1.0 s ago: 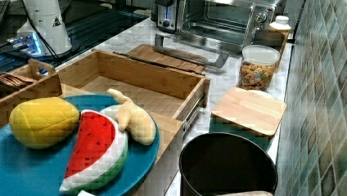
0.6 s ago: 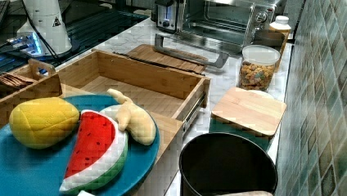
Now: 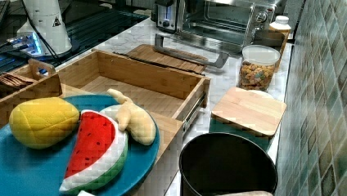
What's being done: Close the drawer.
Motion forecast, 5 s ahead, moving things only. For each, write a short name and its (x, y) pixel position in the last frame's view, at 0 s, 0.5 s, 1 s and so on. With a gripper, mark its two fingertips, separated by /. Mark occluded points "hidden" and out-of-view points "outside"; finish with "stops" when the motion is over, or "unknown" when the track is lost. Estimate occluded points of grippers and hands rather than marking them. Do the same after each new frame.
wooden drawer with black handle: (133, 90) (133, 90) (133, 90) (133, 90) (133, 90) (132, 91) (125, 97) (107, 112) (82, 134) (80, 136) (80, 136)
black robot gripper: outside (180, 32)/(183, 31) (179, 40)/(182, 39) (175, 48)/(178, 48) (169, 56)/(173, 55) (164, 63)/(167, 62) (156, 73)/(159, 71) (143, 85)/(146, 84) (119, 101)/(123, 100) stops

